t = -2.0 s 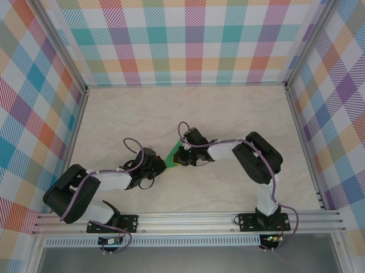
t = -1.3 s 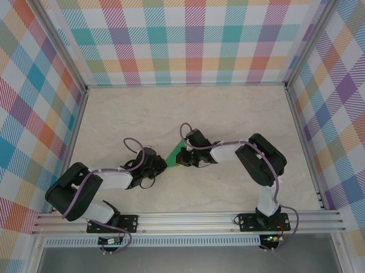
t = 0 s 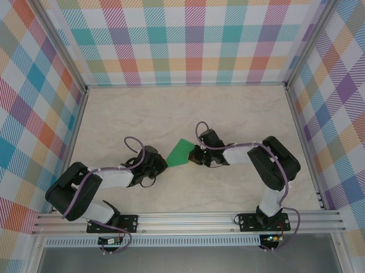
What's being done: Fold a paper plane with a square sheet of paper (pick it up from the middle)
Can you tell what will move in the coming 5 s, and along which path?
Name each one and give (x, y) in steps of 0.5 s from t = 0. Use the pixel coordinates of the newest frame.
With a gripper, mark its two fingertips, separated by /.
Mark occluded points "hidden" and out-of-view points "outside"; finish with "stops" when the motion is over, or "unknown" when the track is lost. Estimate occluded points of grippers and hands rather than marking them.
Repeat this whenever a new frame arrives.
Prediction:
green folded paper: (180, 155) (180, 155) (180, 155) (180, 155) (181, 157) (183, 157) (184, 157) (186, 158) stops
robot's left gripper: (165, 164)/(165, 164) (166, 156)/(171, 154) (157, 160)/(169, 157) (142, 161)/(161, 155) (140, 162)/(160, 155) (151, 159)/(168, 155) (156, 162)/(173, 160) (163, 166)/(179, 165) (164, 168)/(176, 169) (177, 161)/(180, 162) (176, 160)/(177, 160)
robot's right gripper: (190, 158)/(190, 158) (192, 150)/(199, 154) (184, 149)/(191, 154) (176, 144)/(183, 147) (178, 151)/(184, 149) (181, 153)/(187, 149) (186, 138)/(196, 139) (191, 141)/(202, 144) (202, 153)/(212, 159) (200, 155)/(209, 162) (194, 157)/(203, 164)

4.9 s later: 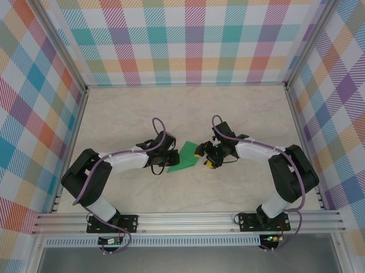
green folded paper: (187, 158) (187, 158) (187, 158) (187, 158) (187, 156) (190, 151) (191, 147) (194, 154) (195, 157) (197, 157) (199, 157)
robot's left gripper: (176, 160)/(178, 160) (174, 161)/(176, 161) (174, 162)/(175, 162) (174, 162)/(175, 162) (171, 160)/(175, 159) (167, 152)/(181, 151) (164, 145)/(182, 147) (173, 151)/(186, 159) (180, 152)/(189, 161) (185, 157)/(188, 162) (188, 159)/(189, 161)
robot's right gripper: (195, 156)/(204, 163) (191, 160)/(198, 166) (189, 159)/(195, 164) (187, 157)/(191, 161) (187, 159)/(188, 161) (190, 154)/(190, 154) (191, 140)/(191, 140) (196, 149)/(196, 149) (196, 150)/(196, 150) (195, 150)/(197, 152) (196, 151)/(198, 155)

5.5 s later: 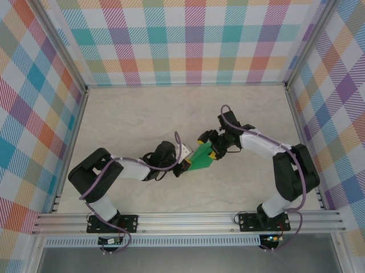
robot's left gripper: (190, 163)/(191, 164) (191, 163)/(192, 163) (194, 164)/(195, 165) (198, 165)/(198, 165) (199, 166)/(199, 166) (198, 165)/(198, 165) (197, 164)/(197, 164) (196, 163)/(199, 163) (190, 159)/(193, 159) (195, 162)/(196, 162) (196, 162)/(196, 162)
robot's right gripper: (199, 143)/(208, 154) (203, 151)/(213, 159) (201, 153)/(208, 158) (202, 154)/(209, 159) stops

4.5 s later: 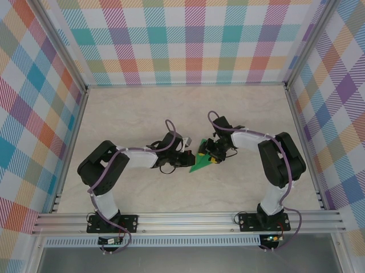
robot's right gripper: (201, 155)/(210, 160) (202, 156)/(210, 161) (202, 157)/(210, 161) (203, 158)/(210, 162) (202, 158)/(210, 162) (201, 158)/(210, 162) (201, 157)/(210, 162) (203, 149)/(209, 152) (200, 154)/(200, 154) (202, 155)/(202, 155) (213, 145)/(213, 145)

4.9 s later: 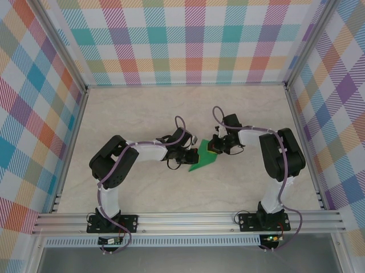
robot's right gripper: (208, 150)/(208, 150) (213, 136)/(213, 136) (222, 139)/(223, 139) (202, 151)/(202, 151) (213, 146)/(213, 146) (225, 135)/(225, 135) (203, 149)/(203, 149) (203, 156)/(203, 156) stops

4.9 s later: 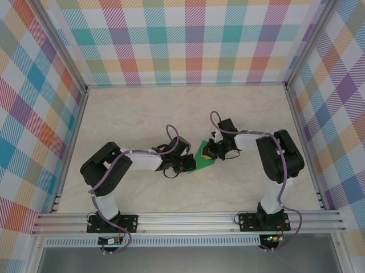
robot's left gripper: (195, 168)/(195, 168) (192, 171)/(192, 171) (189, 170)/(189, 170) (189, 168)/(189, 168) (188, 171)/(188, 171) (187, 171)/(187, 171) (187, 171)/(187, 171) (187, 172)/(187, 172) (187, 172)/(187, 172) (180, 157)/(191, 157) (164, 153)/(182, 147)
robot's right gripper: (203, 156)/(203, 156) (203, 156)/(203, 156) (203, 157)/(203, 157) (199, 158)/(199, 158) (199, 159)/(199, 159) (191, 164)/(191, 164) (191, 167)/(191, 167) (203, 156)/(203, 156) (220, 141)/(220, 141) (211, 145)/(217, 151) (201, 155)/(206, 160)

